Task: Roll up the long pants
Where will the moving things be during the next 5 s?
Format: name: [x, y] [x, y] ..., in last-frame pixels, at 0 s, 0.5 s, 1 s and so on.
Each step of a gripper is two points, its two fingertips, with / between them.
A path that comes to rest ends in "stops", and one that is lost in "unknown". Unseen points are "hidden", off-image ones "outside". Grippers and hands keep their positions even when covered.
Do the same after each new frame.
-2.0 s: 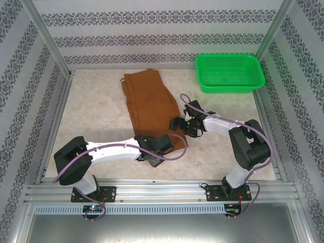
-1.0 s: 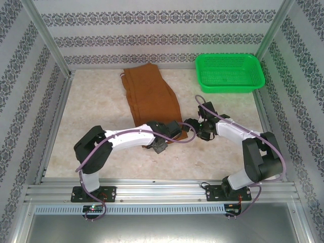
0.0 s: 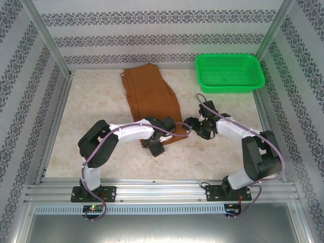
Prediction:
brown long pants: [153, 104] [152, 103] [154, 104] [154, 102] [153, 106] [153, 110] [154, 111] [153, 111] [153, 111] [154, 111] [155, 109]
robot's left gripper: [148, 139]/[155, 151] [150, 134]/[150, 134] [161, 141]/[161, 141] [157, 133]/[157, 133] [154, 135]/[154, 135] [155, 147]/[155, 147] [159, 147]/[159, 148] [157, 146]/[159, 148] [155, 139]/[165, 154] [158, 146]/[158, 146] [167, 137]/[167, 137]
robot's right gripper: [185, 128]/[198, 134] [185, 128]/[197, 135] [186, 132]/[199, 139] [182, 124]/[195, 131] [175, 123]/[188, 130] [175, 130]/[188, 139] [182, 134]/[195, 144] [185, 135]/[186, 136] [184, 134]/[185, 135] [184, 133]/[185, 134] [182, 114]/[192, 121]

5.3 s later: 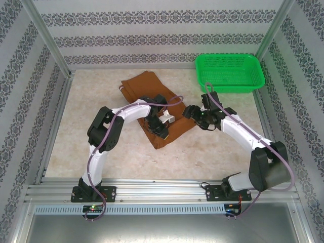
brown long pants: [156, 108] [155, 108] [153, 107] [153, 107] [153, 106] [152, 106] [151, 102] [151, 101] [152, 104] [153, 106] [150, 105]
robot's left gripper: [165, 139]/[165, 139] [165, 140]/[166, 140] [161, 134]/[165, 137] [170, 134]/[170, 134] [162, 138]/[162, 138] [158, 134]/[164, 143] [156, 129]/[161, 139] [160, 133]/[160, 133] [166, 133]/[166, 133] [162, 125]/[162, 125] [155, 122]/[155, 122]
robot's right gripper: [185, 115]/[195, 122] [181, 122]/[192, 130] [177, 122]/[188, 128] [177, 122]/[187, 128] [176, 121]/[187, 128] [176, 122]/[186, 128] [175, 120]/[185, 126] [176, 119]/[186, 126] [183, 108]/[193, 116] [178, 111]/[188, 119] [170, 113]/[170, 113]

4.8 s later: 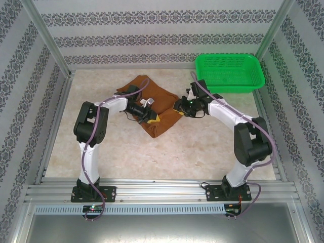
robot's left gripper: [158, 121]/[158, 121] [151, 123]/[154, 122] [157, 127]/[163, 135] [150, 122]/[156, 133] [153, 127]/[154, 129] [159, 130]/[159, 131] [163, 130]/[163, 130] [155, 123]/[155, 122] [149, 119]/[149, 118] [148, 120]/[148, 119] [146, 118]/[147, 118]
robot's right gripper: [174, 109]/[177, 112] [165, 116]/[165, 116] [164, 117]/[164, 117] [164, 117]/[164, 117] [165, 114]/[165, 114] [169, 109]/[173, 113] [181, 97]/[186, 101] [174, 101]/[179, 104] [162, 103]/[175, 108] [158, 98]/[172, 102] [167, 103]/[168, 103]

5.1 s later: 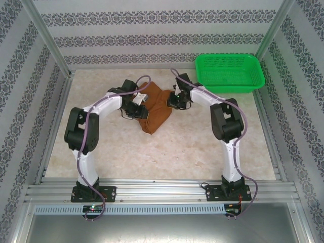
brown long pants: [152, 106] [158, 113] [159, 113] [162, 111] [165, 111] [173, 116] [173, 121] [171, 121] stops
robot's left gripper: [144, 118]/[146, 118] [160, 120]/[167, 129] [159, 131]/[163, 142] [158, 130]/[161, 138] [164, 130]/[165, 132] [171, 134]/[173, 135] [174, 129]/[175, 128] [171, 130]/[172, 129] [163, 125]/[166, 124] [166, 128]/[173, 138] [163, 128]/[170, 140]
robot's right gripper: [169, 106]/[170, 107] [177, 118]/[178, 119] [176, 119]/[177, 120] [178, 120]/[179, 121] [179, 113]/[190, 119] [191, 103]/[204, 112] [183, 105]/[196, 114] [176, 113]/[189, 121] [177, 117]/[179, 119] [178, 120]/[181, 122] [178, 120]/[181, 123]

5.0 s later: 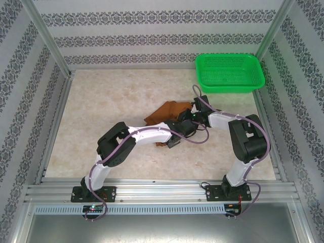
brown long pants: [169, 120] [169, 119] [171, 118] [169, 116] [166, 115] [163, 113] [161, 115] [166, 116] [186, 92] [209, 64] [221, 68]
robot's left gripper: [164, 128]/[170, 140] [166, 132]/[169, 137] [169, 130]/[172, 131] [169, 127]/[171, 125] [168, 125]/[169, 123] [166, 123]/[166, 120] [162, 124]/[165, 122] [155, 112]/[160, 110] [155, 114]/[158, 113] [158, 109]/[161, 108] [161, 106]/[163, 105]
robot's right gripper: [178, 120]/[181, 123] [179, 117]/[187, 124] [189, 98]/[200, 107] [174, 109]/[187, 117] [164, 112]/[178, 118] [160, 112]/[175, 116] [165, 114]/[167, 114] [169, 118]/[172, 119] [190, 85]/[193, 86] [219, 61]/[221, 63] [230, 64]/[231, 66]

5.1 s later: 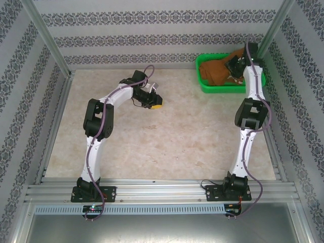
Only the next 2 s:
brown long pants: [223, 69] [223, 72] [222, 75] stops
robot's left gripper: [160, 107]/[162, 105] [142, 102]/[147, 101] [102, 106]/[120, 107] [94, 118]/[112, 119] [96, 114]/[113, 114]
robot's right gripper: [226, 66]/[229, 70] [208, 72]/[223, 79] [199, 98]/[218, 96] [203, 111]/[221, 110] [209, 117]/[226, 117]

